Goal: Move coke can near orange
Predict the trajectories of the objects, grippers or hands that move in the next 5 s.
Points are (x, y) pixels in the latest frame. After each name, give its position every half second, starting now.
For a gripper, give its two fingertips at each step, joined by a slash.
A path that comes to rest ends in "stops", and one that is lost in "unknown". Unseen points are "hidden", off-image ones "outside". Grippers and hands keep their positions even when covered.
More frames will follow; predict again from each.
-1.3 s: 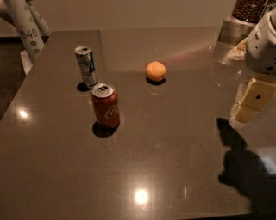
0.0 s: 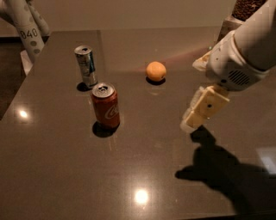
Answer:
red Coca-Cola can: (106, 106) (106, 106) (106, 106) (106, 106) (106, 106) (106, 106) (106, 106) (105, 106) (101, 109) (115, 99) (132, 90)
robot gripper: (185, 128)/(194, 65) (161, 126)/(177, 67) (148, 124)/(167, 67) (141, 127)/(161, 70) (128, 129)/(150, 73) (111, 130)/(136, 76) (95, 131)/(122, 79) (87, 122)/(107, 83) (85, 112)/(97, 88) (98, 99)/(112, 80) (116, 88)/(129, 71)

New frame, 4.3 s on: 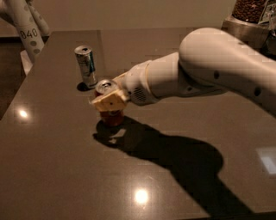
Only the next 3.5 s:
red Coca-Cola can: (110, 103) (126, 93) (137, 85) (143, 79) (152, 76) (159, 75) (163, 74) (165, 73)
robot gripper: (91, 102)/(106, 82) (110, 91)/(123, 74) (122, 82)/(135, 67) (130, 75)/(142, 62) (139, 72)/(151, 60) (146, 71)/(159, 59) (150, 71)/(162, 57) (151, 70)/(163, 56)

